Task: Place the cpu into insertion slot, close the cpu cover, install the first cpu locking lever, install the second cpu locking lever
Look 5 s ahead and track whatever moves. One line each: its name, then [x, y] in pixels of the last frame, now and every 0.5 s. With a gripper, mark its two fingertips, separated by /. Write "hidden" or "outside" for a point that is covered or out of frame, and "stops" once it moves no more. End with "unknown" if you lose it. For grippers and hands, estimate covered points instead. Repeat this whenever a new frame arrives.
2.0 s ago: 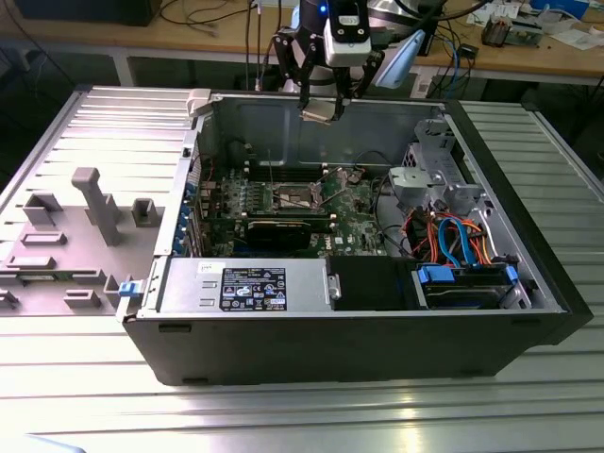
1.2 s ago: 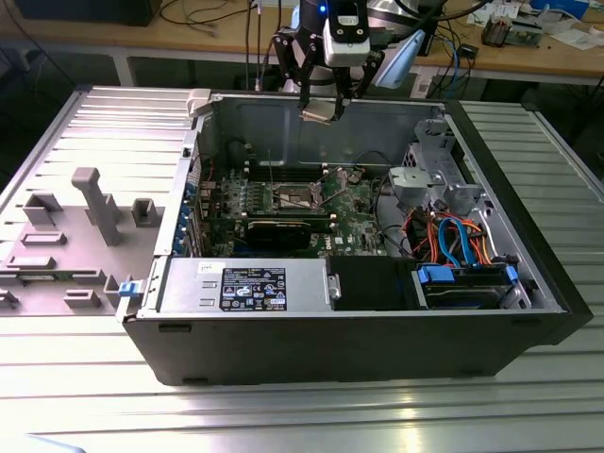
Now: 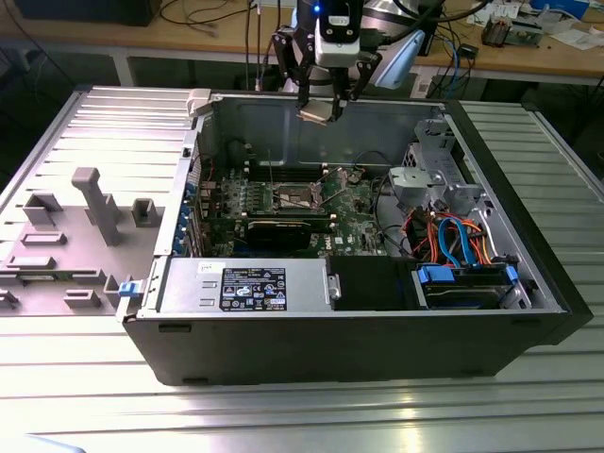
gripper: [333, 117]/[305, 107] [332, 118]/[304, 108] [332, 118]/[304, 108] [332, 120]/[305, 108] [332, 124]/[308, 110] [331, 126]/[309, 112] stops

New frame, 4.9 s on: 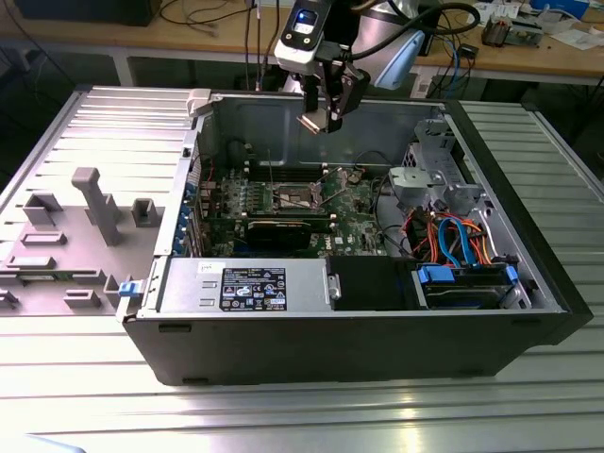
silver CPU chip: [320, 119] [320, 119] [320, 120] [319, 121] [319, 122] [319, 123] [319, 126] [319, 129] stops
gripper: [331, 129]/[312, 114] [330, 130]/[313, 114] [329, 131]/[315, 114] [328, 131]/[313, 114] [328, 132]/[314, 115] [327, 134]/[315, 116] [326, 136]/[317, 118] [324, 140]/[316, 121] stops

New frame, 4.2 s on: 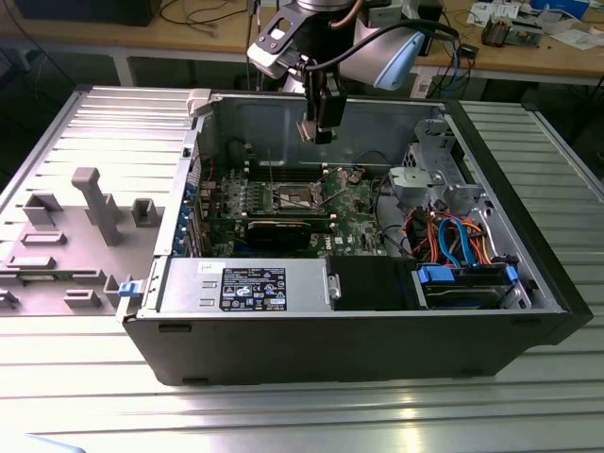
silver CPU chip: [316, 130] [315, 130] [315, 131] [314, 131] [313, 131] [313, 131] [313, 132] [313, 133] [313, 137] [312, 140] [312, 142]
gripper: [322, 141]/[314, 123] [321, 141]/[314, 123] [320, 141]/[312, 123] [319, 141]/[311, 123] [318, 141]/[311, 123] [318, 141]/[311, 123] [318, 141]/[311, 123] [317, 144]/[313, 126] [316, 146]/[313, 128] [315, 152]/[313, 133] [314, 156]/[313, 138]

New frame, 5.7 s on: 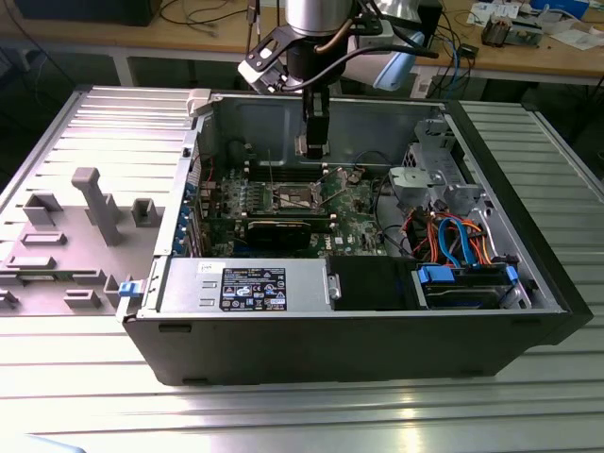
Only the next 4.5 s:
silver CPU chip: [312, 144] [312, 144] [312, 144] [312, 146] [310, 149] [308, 153] [307, 153] [307, 155] [306, 158] [306, 160]
gripper: [314, 157]/[313, 138] [314, 157]/[313, 139] [314, 157]/[313, 139] [314, 158]/[312, 139] [312, 161]/[311, 143] [309, 164]/[308, 146] [309, 165]/[307, 146] [309, 165]/[308, 146] [309, 167]/[308, 149] [308, 172]/[306, 153]

